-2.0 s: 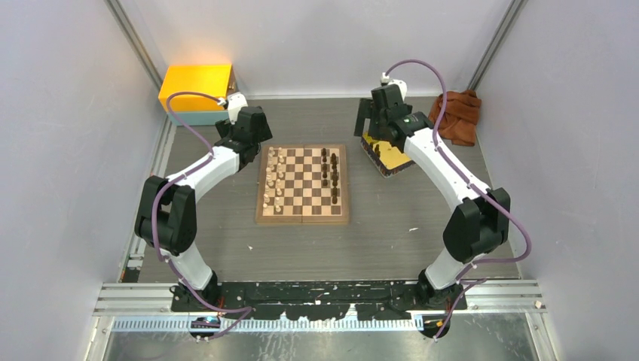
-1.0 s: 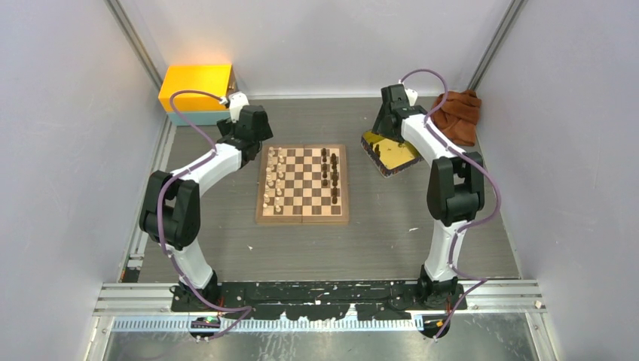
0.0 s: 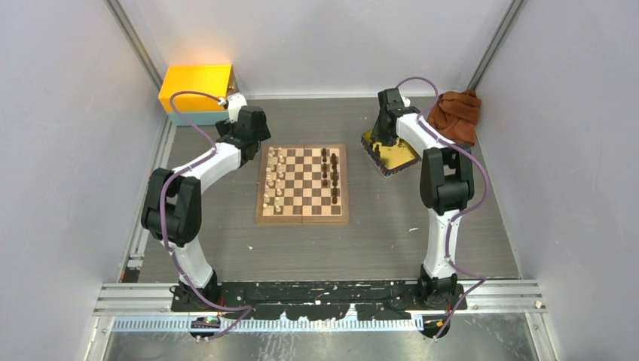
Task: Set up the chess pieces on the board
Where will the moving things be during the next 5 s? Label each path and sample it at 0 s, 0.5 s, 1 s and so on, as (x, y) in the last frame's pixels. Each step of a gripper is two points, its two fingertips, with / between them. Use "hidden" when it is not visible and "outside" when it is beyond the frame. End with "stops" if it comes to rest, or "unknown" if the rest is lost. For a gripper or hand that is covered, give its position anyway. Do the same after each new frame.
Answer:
robot's left gripper: (233, 140)/(258, 130) (233, 140)/(258, 130) (232, 140)/(257, 131) (232, 140)/(256, 130) (233, 140)/(258, 131) (230, 140)/(255, 130) (223, 144)/(249, 133) (219, 146)/(246, 135) stops
robot's right gripper: (376, 141)/(383, 144) (376, 144)/(382, 146) (377, 146)/(381, 148) (379, 145)/(380, 146) (384, 130)/(386, 130) (361, 132)/(363, 132) (335, 163)/(337, 163) (326, 182)/(328, 181) (326, 193)/(328, 192) stops

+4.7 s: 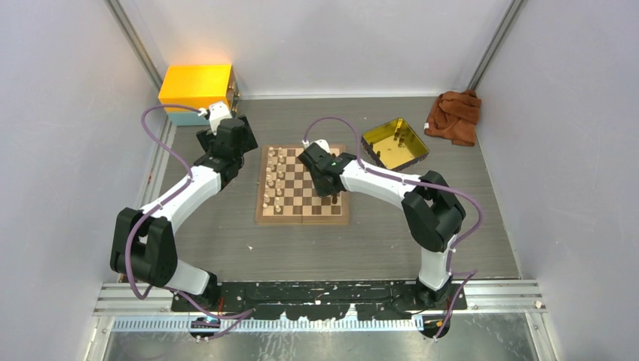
robot's right gripper: (325, 191)/(327, 191) (325, 191)/(327, 190) (324, 191)/(327, 190) (323, 192)/(329, 190) (322, 186)/(328, 184) (338, 137)/(344, 137) (372, 132)/(378, 133) (371, 140)/(376, 141) stops

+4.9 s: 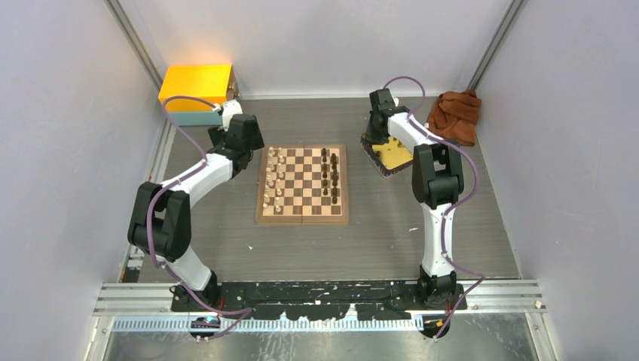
dark chess pawn: (371, 146) (371, 146) (371, 145) (373, 140) hidden hidden hidden hidden hidden (325, 201) (326, 200)
robot's right gripper: (369, 142)/(372, 143) (370, 142)/(372, 143) (370, 142)/(373, 142) (373, 137)/(375, 138) (378, 125)/(381, 126) (340, 152)/(343, 152) (322, 178)/(325, 177) (323, 193)/(326, 192) stops

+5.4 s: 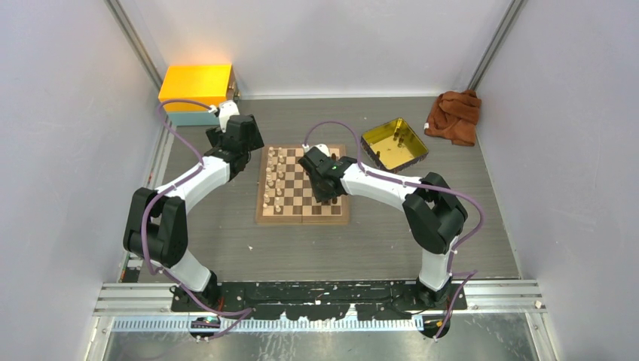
robot's right gripper: (321, 197)/(328, 195) (319, 189)/(326, 187) (343, 142)/(351, 142) (377, 137)/(384, 139) (376, 145)/(383, 146) (375, 149)/(382, 151) (375, 151)/(382, 153) (375, 153)/(380, 154) (376, 153)/(379, 154) (380, 146)/(383, 147) (379, 134)/(382, 134)

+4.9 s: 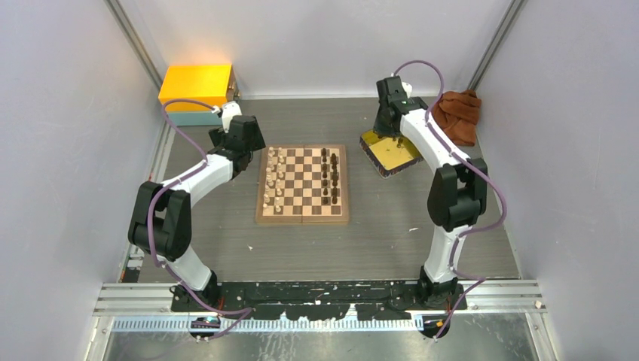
robot's right gripper: (379, 134)/(382, 134) (345, 164)/(349, 163) (335, 201)/(339, 200) (328, 206)/(331, 205) (324, 208)/(327, 207) (323, 209)/(326, 208) (324, 209)/(327, 208) (325, 209)/(328, 208) (326, 208)/(328, 207) (324, 209)/(330, 207) (322, 202)/(328, 200)

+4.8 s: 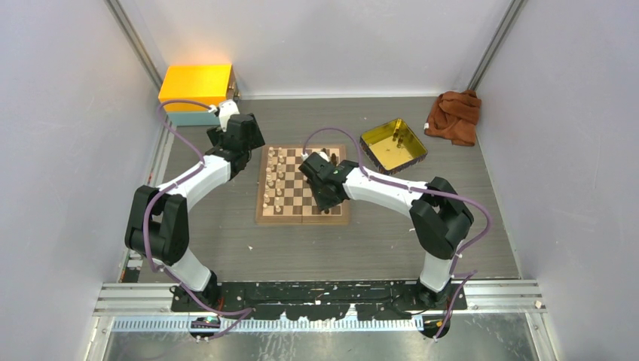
tall dark chess piece: (394, 136) (394, 136) (394, 136) (394, 136) (394, 136) (394, 136) (394, 136) (394, 136) (394, 136) (395, 134) (396, 121)
robot's right gripper: (324, 206)/(329, 204) (328, 165)/(335, 163) (376, 130)/(387, 132) (391, 130)/(401, 132) (392, 126)/(401, 129) (393, 123)/(402, 126) (393, 124)/(401, 127) (394, 126)/(402, 129) (396, 130)/(399, 131) (396, 130)/(399, 131) (396, 118)/(399, 118)

